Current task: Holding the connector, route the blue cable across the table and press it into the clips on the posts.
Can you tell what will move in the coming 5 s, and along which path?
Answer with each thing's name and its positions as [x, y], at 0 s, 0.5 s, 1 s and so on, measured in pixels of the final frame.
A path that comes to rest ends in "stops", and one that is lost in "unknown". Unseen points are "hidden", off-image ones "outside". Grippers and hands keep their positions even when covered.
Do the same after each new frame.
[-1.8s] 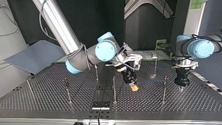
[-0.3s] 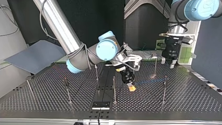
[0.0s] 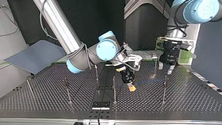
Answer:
blue cable with connector: [158, 80] [158, 80] [158, 80] [158, 81] [158, 81] [157, 77] [157, 69] [153, 65] [153, 64] stops
robot's left gripper: [165, 71] [161, 80] [157, 84] [152, 85] [154, 85] [155, 79] [151, 70] [145, 59] [141, 57] [142, 59] [141, 64]
robot's right gripper: [133, 85] [132, 86] [132, 87] [132, 87] [132, 86] [133, 83] [129, 74] [124, 66] [122, 61] stops

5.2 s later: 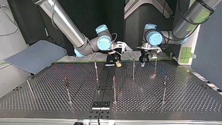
blue cable with connector: [151, 65] [148, 66] [148, 65] [147, 63] [147, 64] [146, 65] [146, 66] [146, 67] [146, 68] stops
robot's left gripper: [143, 66] [145, 68] [143, 65] [143, 57] [133, 57] [128, 58] [124, 64] [123, 66] [123, 65] [124, 66] [125, 69]
robot's right gripper: [119, 63] [115, 65] [113, 66] [111, 67] [111, 67] [111, 67] [110, 68] [110, 68] [109, 68] [107, 71] [104, 70]

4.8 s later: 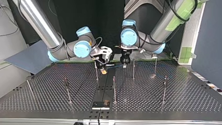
blue cable with connector: [146, 68] [147, 70] [148, 72] [149, 73] [149, 73] [148, 73] [146, 73] [144, 73] [144, 73] [142, 71] [142, 69]
robot's left gripper: [124, 67] [126, 71] [128, 77] [130, 80] [129, 83] [128, 86] [128, 92] [128, 92] [131, 88] [124, 77] [117, 69]
robot's right gripper: [105, 69] [102, 73] [97, 77] [93, 79] [96, 76] [94, 78] [89, 81] [85, 83] [85, 84] [83, 85] [83, 85]

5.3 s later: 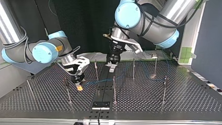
blue cable with connector: [142, 69] [142, 69] [142, 69] [142, 69] [142, 69] [142, 70] [142, 69] [141, 68] [140, 66] [140, 65] [140, 63]
robot's left gripper: [110, 68] [98, 67] [100, 77] [99, 78] [99, 83] [100, 89] [103, 87] [105, 81] [103, 75] [103, 68] [105, 60]
robot's right gripper: [82, 85] [82, 85] [82, 85] [83, 85] [83, 85] [83, 85] [83, 85] [84, 78] [81, 72] [81, 66] [84, 59]

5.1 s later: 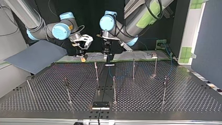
blue cable with connector: [139, 63] [139, 63] [137, 63] [135, 64] [134, 64] [133, 65] [132, 65] [132, 65] [130, 65] [129, 65] [128, 65]
robot's left gripper: [105, 58] [104, 50] [102, 56] [102, 61] [105, 65] [102, 61] [103, 64] [106, 71] [105, 68] [100, 61] [90, 56]
robot's right gripper: [85, 58] [85, 51] [82, 57] [80, 59] [78, 61] [77, 61] [76, 63] [76, 65] [73, 67] [70, 67] [70, 68]

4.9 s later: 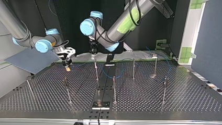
blue cable with connector: [128, 65] [128, 65] [128, 65] [128, 65] [128, 65] [128, 65] [128, 65] [127, 65] [126, 66] [125, 67] [124, 67]
robot's left gripper: [93, 57] [89, 55] [89, 56] [84, 61] [87, 64] [84, 65] [86, 65] [86, 66] [84, 69] [78, 70] [76, 71]
robot's right gripper: [70, 67] [68, 68] [68, 68] [68, 68] [68, 68] [68, 68] [68, 69] [68, 70] [62, 73] [53, 78] [49, 80]

